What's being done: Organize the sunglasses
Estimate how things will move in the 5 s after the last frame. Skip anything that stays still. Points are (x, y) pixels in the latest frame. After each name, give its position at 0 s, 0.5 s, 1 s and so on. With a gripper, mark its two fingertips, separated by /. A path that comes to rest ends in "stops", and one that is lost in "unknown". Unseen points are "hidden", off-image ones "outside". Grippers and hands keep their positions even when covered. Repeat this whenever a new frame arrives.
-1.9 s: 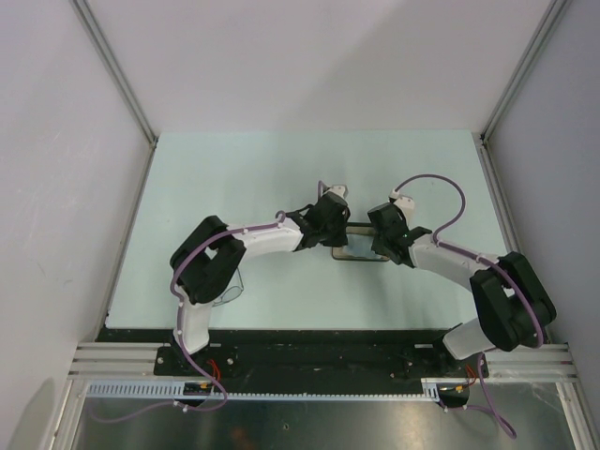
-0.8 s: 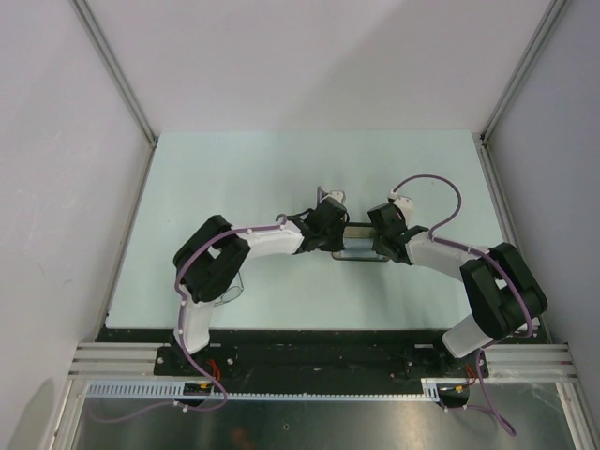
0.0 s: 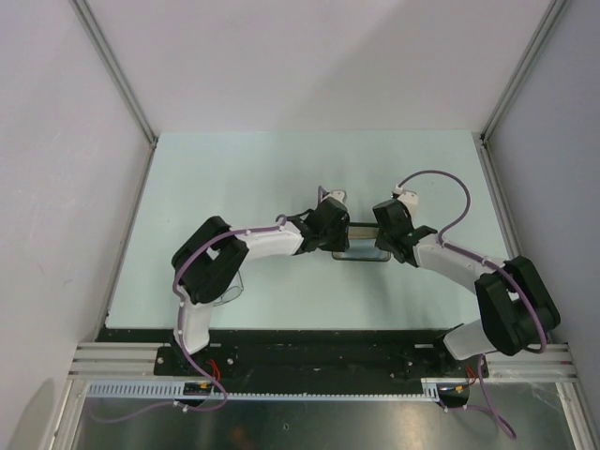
robot's left gripper: (339, 244)/(348, 245) (345, 244)/(349, 244) (347, 246)/(348, 246) (344, 248)/(345, 248) (341, 249)/(343, 249) (340, 245)/(343, 245) (348, 242)/(350, 242) (346, 243)/(347, 243) (345, 241)/(346, 242) (343, 242)/(348, 243) (350, 251)/(352, 252)
robot's right gripper: (382, 239)/(387, 240) (381, 244)/(381, 244) (380, 249)/(380, 249) (380, 249)/(380, 249) (382, 248)/(382, 248) (384, 241)/(384, 241) (379, 242)/(379, 242) (380, 243)/(380, 243) (384, 242)/(384, 242) (383, 241)/(383, 241) (370, 253)/(372, 253)

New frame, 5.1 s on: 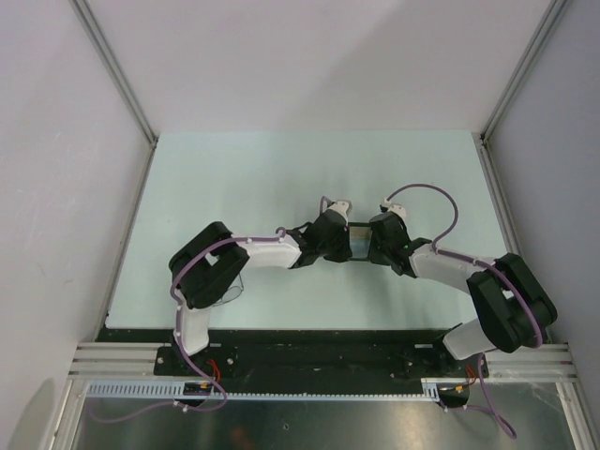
robot's left gripper: (350, 253)/(351, 254) (346, 254)/(348, 254) (340, 250)/(342, 251) (343, 245)/(346, 246) (342, 251)/(344, 251) (335, 249)/(340, 249) (325, 226)/(339, 228) (245, 220)/(277, 216) (185, 234)/(217, 220) (157, 230)/(191, 213) (156, 232)/(190, 214)
robot's right gripper: (370, 254)/(372, 254) (373, 254)/(375, 254) (379, 253)/(380, 253) (379, 253)/(381, 253) (380, 252)/(382, 253) (384, 252)/(385, 252) (370, 229)/(385, 232) (303, 241)/(331, 234) (247, 258)/(267, 248) (235, 276)/(248, 267) (245, 277)/(250, 274)

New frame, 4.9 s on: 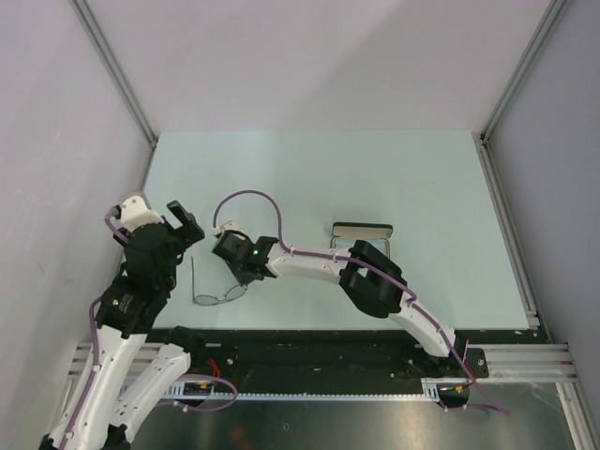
wire-frame sunglasses: (219, 287) (232, 287) (280, 247) (304, 190) (326, 179) (329, 211) (310, 231) (296, 241) (285, 251) (287, 256) (286, 264)
robot's left gripper: (156, 232)/(190, 214) (158, 232)/(192, 215) (181, 221)/(215, 211) (215, 208)/(246, 210) (240, 197)/(263, 214) (265, 203)/(272, 229) (274, 217)/(272, 255) (288, 219)/(284, 252) (304, 239)/(293, 274) (305, 241)/(294, 277) (319, 250)/(306, 283)
robot's right gripper: (244, 278)/(250, 273) (254, 272)/(254, 272) (303, 229)/(303, 229) (336, 168)/(336, 168) (359, 154)/(359, 154) (353, 173)/(353, 173) (332, 191)/(332, 191) (317, 203)/(317, 203) (301, 215)/(301, 215) (299, 219)/(299, 219) (292, 226)/(292, 226)

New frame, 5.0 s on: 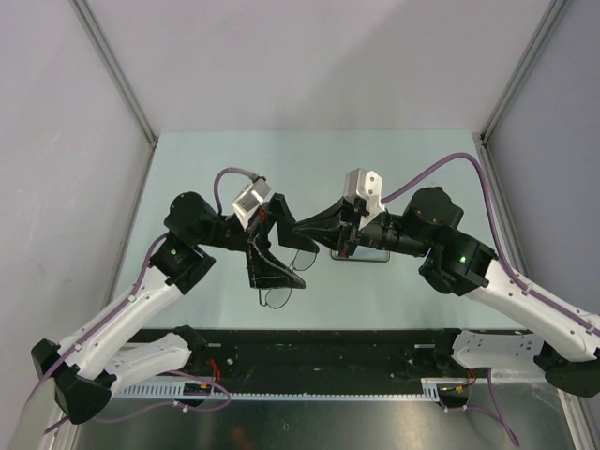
wire-frame sunglasses: (286, 264) (287, 264) (283, 268) (287, 264) (295, 258) (299, 256) (299, 258) (300, 260) (300, 263) (301, 264) (305, 267)
robot's left gripper: (319, 250)/(306, 282) (317, 247)/(305, 281) (328, 255)/(318, 279) (321, 242)/(311, 268) (295, 221)/(292, 243) (291, 227)/(290, 237) (301, 246)/(297, 255) (304, 257)/(301, 262) (304, 262)/(303, 264) stops
robot's right gripper: (292, 226)/(292, 226) (292, 224)/(292, 224) (285, 227)/(285, 227) (289, 222)/(289, 222) (297, 217)/(297, 217) (301, 216)/(301, 216) (300, 217)/(300, 217) (298, 220)/(298, 220) (298, 222)/(298, 222) (297, 222)/(297, 222) (293, 223)/(293, 223)

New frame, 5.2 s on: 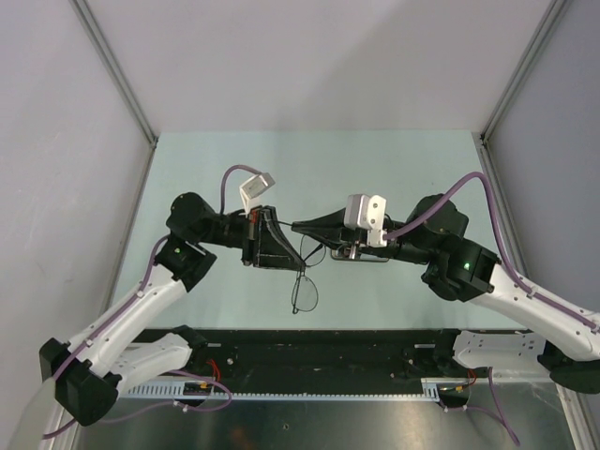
wire-frame sunglasses: (307, 269) (311, 264) (317, 251) (315, 235) (312, 239) (312, 244) (314, 244) (313, 242) (308, 235) (301, 229) (294, 228)
robot's left gripper: (306, 266)/(305, 266) (308, 263)/(308, 263) (309, 246)/(309, 246) (306, 231)/(306, 231) (302, 238)/(302, 238) (303, 240)/(303, 240) (305, 240)/(305, 240) (305, 237)/(305, 237) (304, 233)/(304, 233) (298, 227)/(298, 227) (286, 228)/(286, 228)
robot's right gripper: (292, 224)/(292, 224) (293, 221)/(293, 219) (300, 230)/(315, 190) (342, 204)/(350, 193) (310, 187)/(310, 187) (302, 207)/(302, 207) (304, 229)/(304, 229) (297, 236)/(297, 236) (302, 228)/(305, 218) (330, 201)/(354, 185) (347, 231)/(365, 213)

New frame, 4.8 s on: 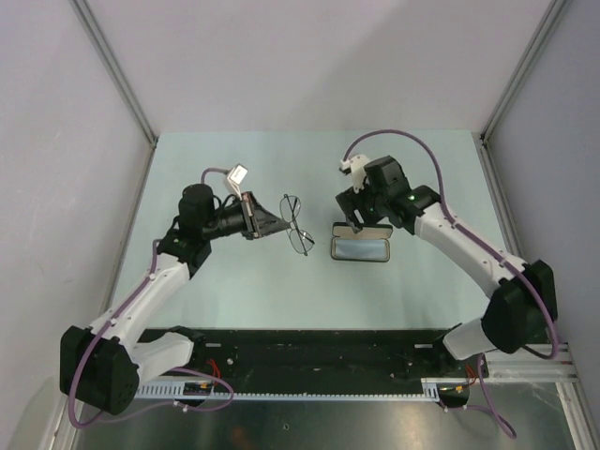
wire-frame sunglasses: (296, 225) (294, 231) (293, 234) (292, 236) (289, 238) (285, 241) (270, 247) (268, 247) (274, 243) (293, 234) (294, 235)
black glasses case: (361, 242) (361, 242) (361, 242) (358, 242) (344, 242) (328, 243) (314, 237) (306, 236) stops
light blue cleaning cloth: (360, 249) (360, 249) (360, 249) (356, 249) (342, 247) (324, 245) (309, 239) (304, 238) stops
robot's left gripper: (288, 224)/(288, 224) (285, 230)/(285, 230) (285, 233)/(285, 233) (285, 236)/(285, 236) (284, 236)/(284, 236) (278, 240)/(278, 240) (263, 246)/(263, 246) (262, 247)/(262, 247) (266, 246)/(266, 246) (287, 231)/(287, 231) (287, 231)/(287, 231)
robot's right gripper: (348, 222)/(369, 206) (349, 237)/(363, 218) (349, 225)/(359, 211) (352, 231)/(357, 223) (350, 232)/(352, 230) (333, 225)/(336, 224) (328, 225)/(332, 225) (313, 224)/(327, 225) (307, 210)/(332, 211) (345, 204)/(373, 208) (359, 217)/(387, 221)

